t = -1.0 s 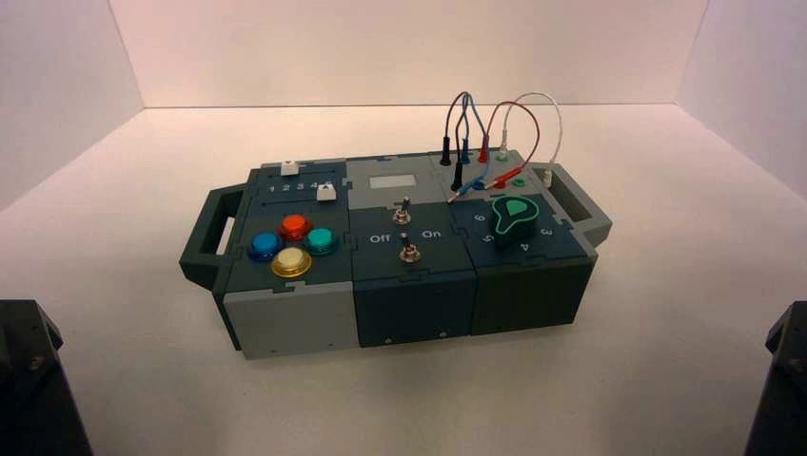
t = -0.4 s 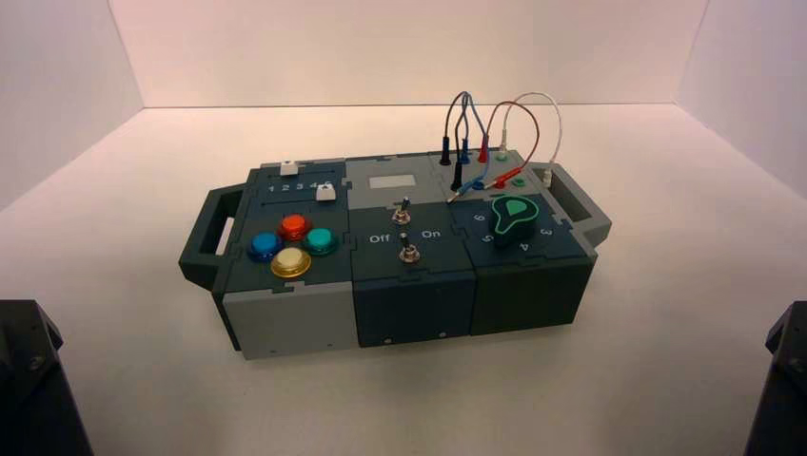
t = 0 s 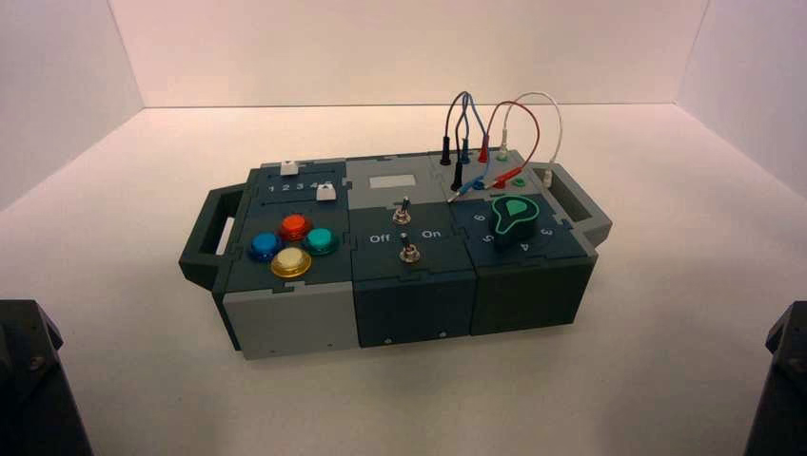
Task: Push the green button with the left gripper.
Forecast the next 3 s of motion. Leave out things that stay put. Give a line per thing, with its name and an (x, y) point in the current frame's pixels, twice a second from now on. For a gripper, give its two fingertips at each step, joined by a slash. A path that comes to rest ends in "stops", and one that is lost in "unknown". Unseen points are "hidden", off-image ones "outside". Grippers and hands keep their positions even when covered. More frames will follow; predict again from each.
robot's left gripper: outside outside (203, 47)/(203, 47) (274, 120)/(274, 120) (305, 178)/(305, 178) (317, 195)/(317, 195) (318, 224)/(318, 224)
robot's right gripper: outside outside (575, 12)/(575, 12) (568, 19)/(568, 19) stops

